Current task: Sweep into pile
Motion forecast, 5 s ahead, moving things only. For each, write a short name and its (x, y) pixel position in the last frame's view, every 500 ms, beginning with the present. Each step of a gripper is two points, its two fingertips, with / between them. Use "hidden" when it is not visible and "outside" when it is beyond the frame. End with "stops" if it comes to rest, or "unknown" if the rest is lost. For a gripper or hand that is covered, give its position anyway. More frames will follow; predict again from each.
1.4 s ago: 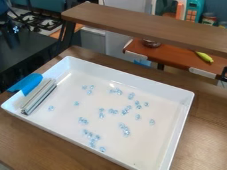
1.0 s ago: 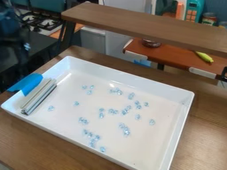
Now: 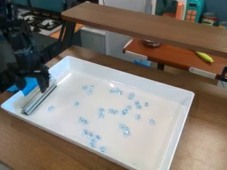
silver metal bar: (39, 97) (39, 97) (39, 97) (40, 97) (44, 102) (64, 110) (83, 119) (95, 119) (103, 114) (111, 109) (86, 91)
light blue beads: (109, 115) (109, 115) (109, 115) (109, 115) (109, 115) (110, 116) (112, 117) (119, 119) (126, 122) (134, 125) (135, 126)
black robot gripper: (21, 89)/(43, 92) (23, 93)/(43, 96) (25, 97)/(43, 100) (28, 101)/(43, 105) (32, 108)/(43, 112) (52, 118)/(63, 122) (70, 126)/(82, 131) (82, 126)/(94, 131) (91, 120)/(103, 125) (100, 115)/(112, 120) (74, 95)/(85, 100)

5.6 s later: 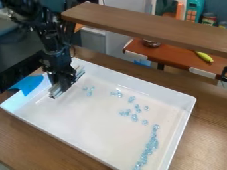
silver metal bar: (67, 82) (69, 89) (82, 93) (108, 102) (123, 106) (135, 109) (148, 113) (134, 109) (121, 106) (140, 114) (139, 113)
light blue beads: (135, 126) (135, 126) (136, 126) (139, 128) (146, 132) (153, 137) (160, 141) stops
black robot gripper: (54, 86)/(65, 92) (57, 93)/(67, 98) (70, 97)/(80, 102) (96, 107)/(106, 112) (111, 111)/(122, 117) (124, 114)/(135, 120) (137, 117)/(149, 123) (123, 114)/(134, 120) (108, 111)/(118, 116) (128, 119)/(140, 125) (128, 118)/(139, 124)

